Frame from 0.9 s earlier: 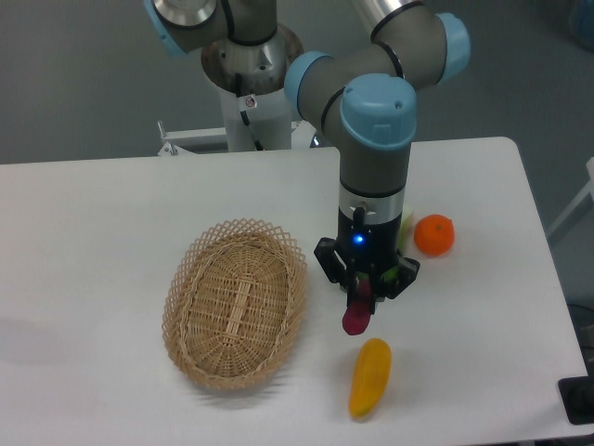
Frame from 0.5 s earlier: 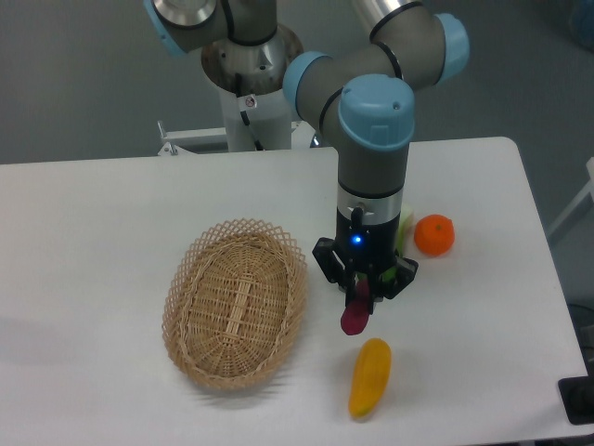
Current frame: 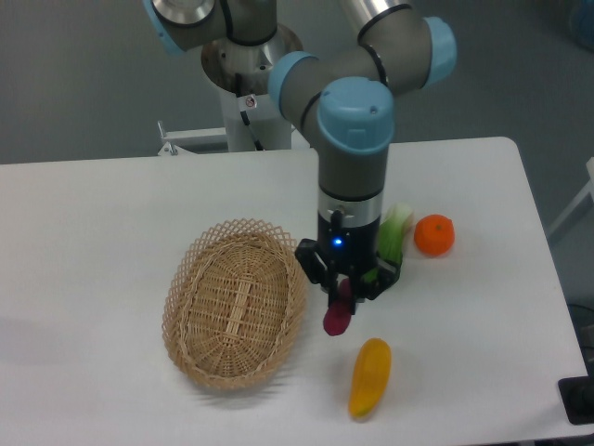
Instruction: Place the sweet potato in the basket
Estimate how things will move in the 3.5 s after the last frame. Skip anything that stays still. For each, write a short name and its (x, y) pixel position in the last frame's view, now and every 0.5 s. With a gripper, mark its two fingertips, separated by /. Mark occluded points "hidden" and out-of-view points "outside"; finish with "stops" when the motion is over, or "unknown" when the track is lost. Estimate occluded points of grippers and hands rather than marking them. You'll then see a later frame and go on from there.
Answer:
purple sweet potato: (341, 307) (268, 295) (228, 283) (231, 286) (233, 289) stops
gripper: (354, 310)/(335, 304) (284, 296)/(265, 292) (237, 286)/(221, 280) (242, 293)/(228, 286) (236, 295)/(222, 287) (249, 300)/(213, 280) (274, 311)/(228, 295) (356, 295)/(300, 288)

